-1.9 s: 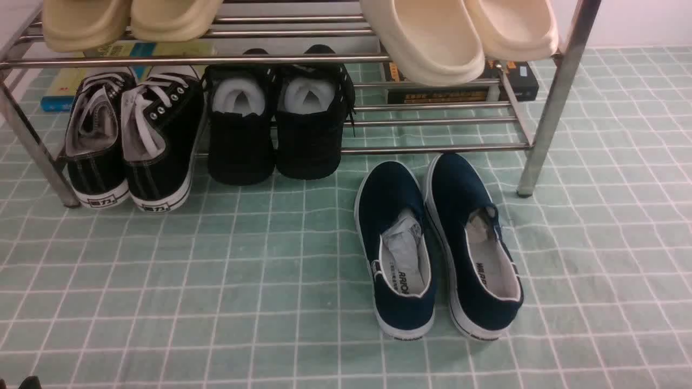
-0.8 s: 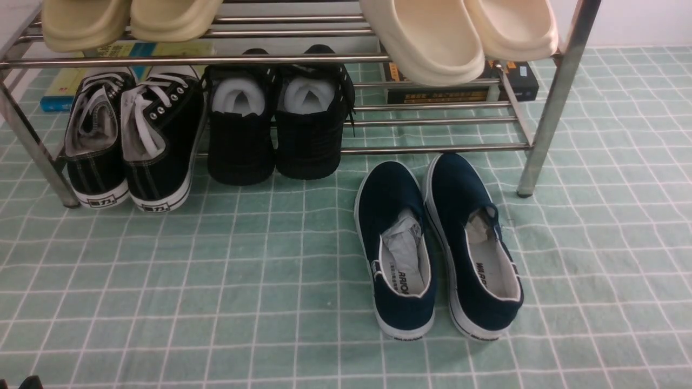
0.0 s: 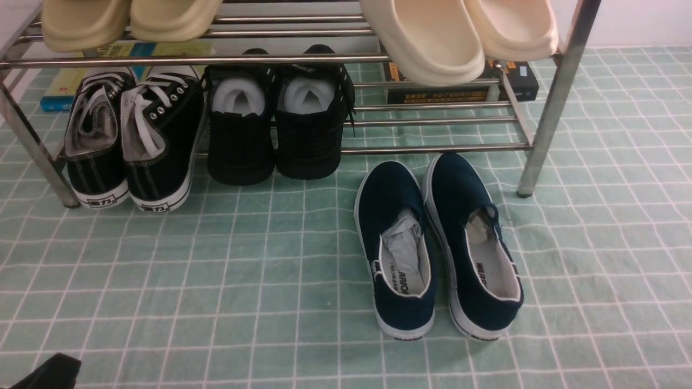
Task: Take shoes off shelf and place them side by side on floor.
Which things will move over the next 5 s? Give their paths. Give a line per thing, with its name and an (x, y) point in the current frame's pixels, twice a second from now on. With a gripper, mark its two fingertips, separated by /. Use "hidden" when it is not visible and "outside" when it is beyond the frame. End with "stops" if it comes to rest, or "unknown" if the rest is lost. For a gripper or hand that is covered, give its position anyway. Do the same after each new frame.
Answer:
black canvas sneaker with white laces: (99, 137) (99, 137) (99, 137) (99, 137) (98, 139) (96, 142) (41, 152) (29, 245) (43, 268) (50, 283) (51, 287)
robot's left gripper: (62, 387)/(68, 370) (12, 271)/(12, 271) outside outside/(29, 147) (52, 155)/(81, 140) (68, 178)/(73, 176) outside outside outside outside outside

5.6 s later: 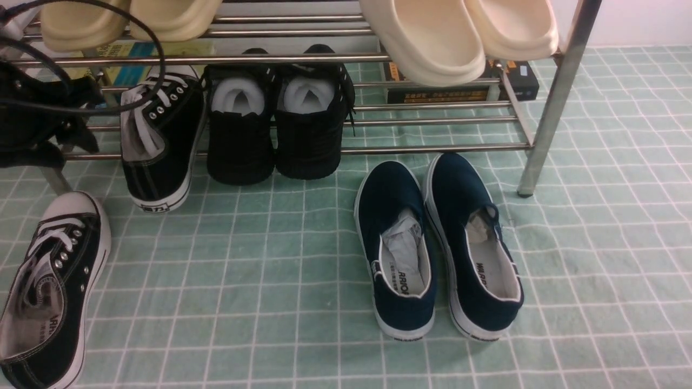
black canvas sneaker with white laces: (162, 137) (162, 137) (162, 137) (151, 148) (96, 180) (101, 224) (124, 270) (132, 285) stops
robot's left gripper: (62, 157)/(95, 144) (109, 167)/(135, 152) (111, 162)/(135, 148) (130, 161)/(130, 161) (42, 162)/(43, 161) (64, 273)/(65, 272) (83, 281)/(85, 281) (78, 292)/(103, 278) (21, 259)/(44, 254) (39, 341)/(39, 341) (32, 351)/(33, 351)

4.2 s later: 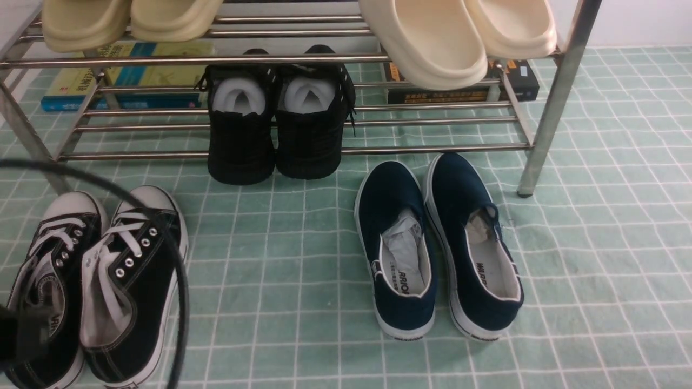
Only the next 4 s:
robot's left gripper: (34, 333)/(34, 333) (21, 329)/(21, 329) (25, 355)/(27, 355) outside outside outside stops

